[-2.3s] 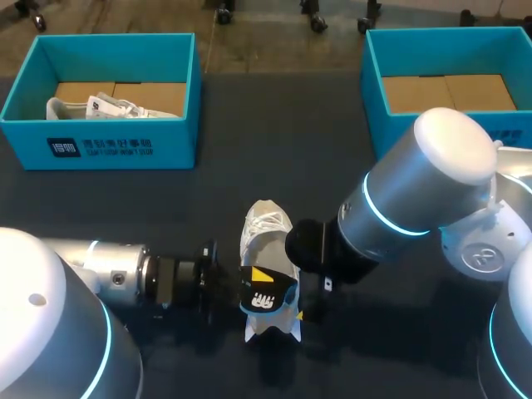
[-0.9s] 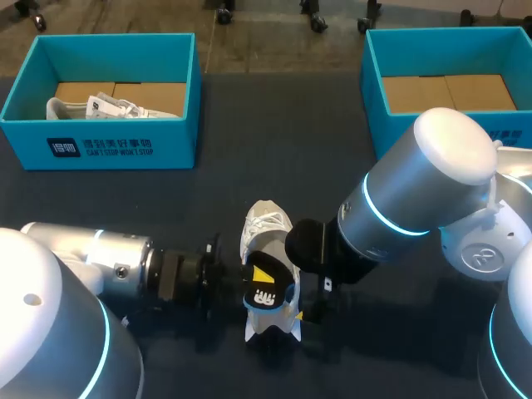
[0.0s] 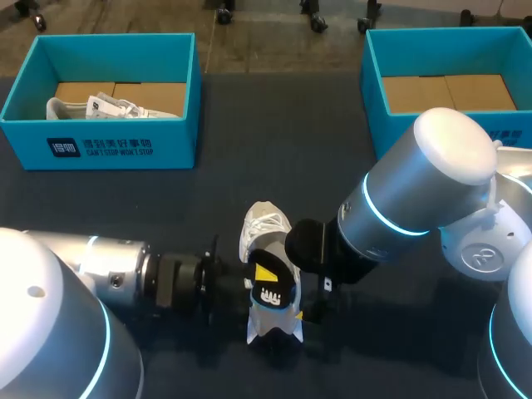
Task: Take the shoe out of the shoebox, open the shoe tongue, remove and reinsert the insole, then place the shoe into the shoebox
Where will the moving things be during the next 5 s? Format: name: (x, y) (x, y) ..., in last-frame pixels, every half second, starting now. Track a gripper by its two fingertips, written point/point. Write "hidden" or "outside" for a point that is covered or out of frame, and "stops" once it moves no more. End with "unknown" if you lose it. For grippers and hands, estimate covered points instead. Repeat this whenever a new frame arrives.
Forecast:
black insole with white logo: (271, 278) (271, 273) (272, 272) (273, 274) (272, 270) (273, 270) (272, 269) (271, 267) (271, 266) stops
robot's left gripper: (277, 281)/(276, 292) (276, 285)/(276, 288) (279, 287)/(278, 290) (278, 283)/(277, 297) (273, 291)/(273, 293) (279, 287)/(278, 293) (277, 291)/(276, 295) (275, 286)/(275, 288) (282, 278)/(280, 294) (274, 282)/(273, 285) (280, 270)/(277, 290)

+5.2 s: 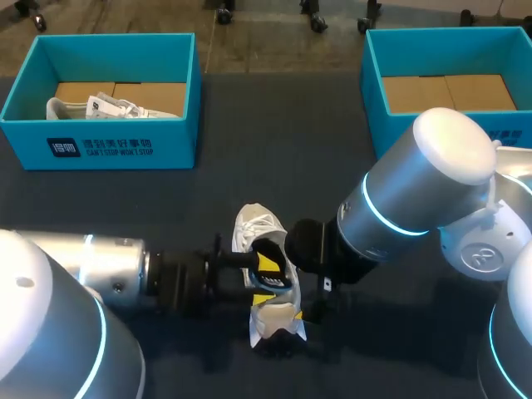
robot's left gripper: (278, 270)/(274, 291) (270, 278)/(262, 299) (262, 272)/(249, 292) (250, 266)/(231, 282) (237, 265)/(212, 277) (229, 264)/(220, 266) (226, 264)/(226, 264) (234, 271)/(234, 271) (257, 274)/(256, 274) (263, 276)/(262, 276) (260, 290)/(259, 290)
robot's right gripper: (302, 318)/(305, 274) (311, 312)/(313, 268) (354, 303)/(349, 261) (367, 300)/(361, 258) (396, 292)/(390, 251) stops

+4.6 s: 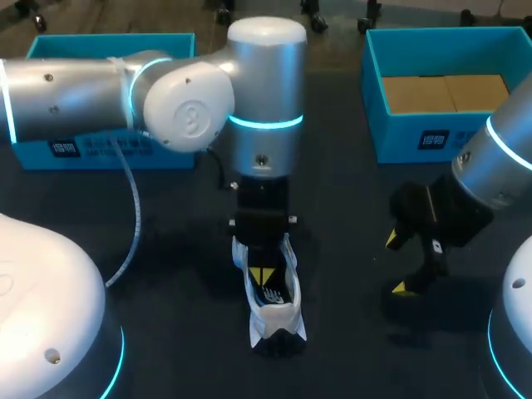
robot's left gripper: (262, 280)/(261, 280) (259, 294)/(258, 294) (263, 307)/(262, 307) (274, 300)/(273, 300) (267, 315)/(266, 315) (274, 305)/(273, 305) (266, 306)/(265, 306) (281, 304)/(280, 304) (274, 284)/(273, 284) (284, 282)/(253, 288) (291, 272)/(245, 282)

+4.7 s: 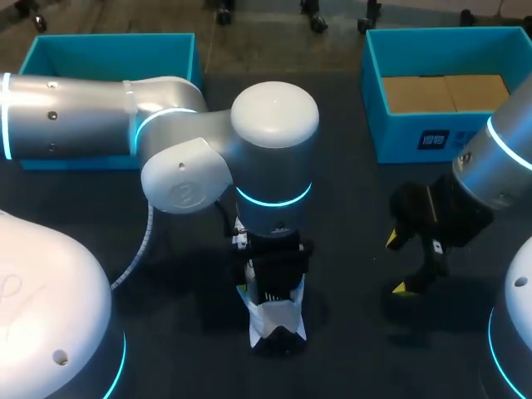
robot's left gripper: (291, 278)/(247, 287) (290, 265)/(244, 275) (288, 233)/(243, 246) (268, 228)/(245, 233) (269, 262)/(255, 264) (274, 266)/(259, 269) (281, 257)/(246, 268) (277, 257)/(228, 271) (276, 264)/(238, 294) (279, 281)/(260, 321) (273, 292)/(269, 341)

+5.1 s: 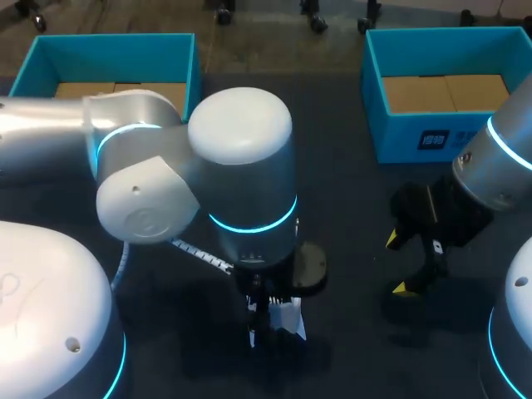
white sneaker: (269, 278) (269, 278) (269, 278) (270, 272) (274, 253) (275, 208) (250, 158) (248, 124) (224, 76) (184, 28) (154, 12)
black insole with white logo: (270, 277) hidden hidden hidden hidden (275, 207) (250, 152) (248, 116) (223, 66) (181, 17) hidden
robot's left gripper: (272, 293)/(269, 341) (275, 300)/(277, 346) (278, 311)/(284, 353) (279, 328)/(281, 337) (282, 321)/(282, 329) (266, 260)/(264, 266) (229, 192)/(226, 197) (231, 168)/(229, 172) (208, 108)/(206, 112) (157, 55)/(154, 57) (110, 30)/(104, 32)

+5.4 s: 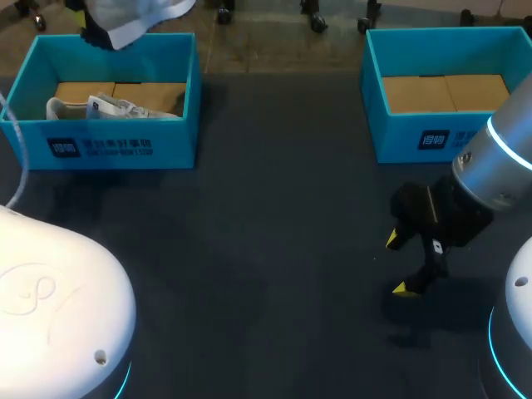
white sneaker: (138, 5) (131, 7) (122, 8) (112, 24) (102, 46) (99, 55) (99, 57) (96, 46) (101, 44) (108, 52) (113, 59)
robot's left gripper: (89, 23)/(83, 25) (59, 18)/(51, 19) (52, 9)/(44, 9) (40, 22)/(32, 20) (31, 45)/(23, 44) (32, 45)/(25, 44) (34, 54)/(27, 52) (31, 39)/(24, 37) (38, 37)/(31, 36) (47, 49)/(40, 48) (52, 58)/(45, 56)

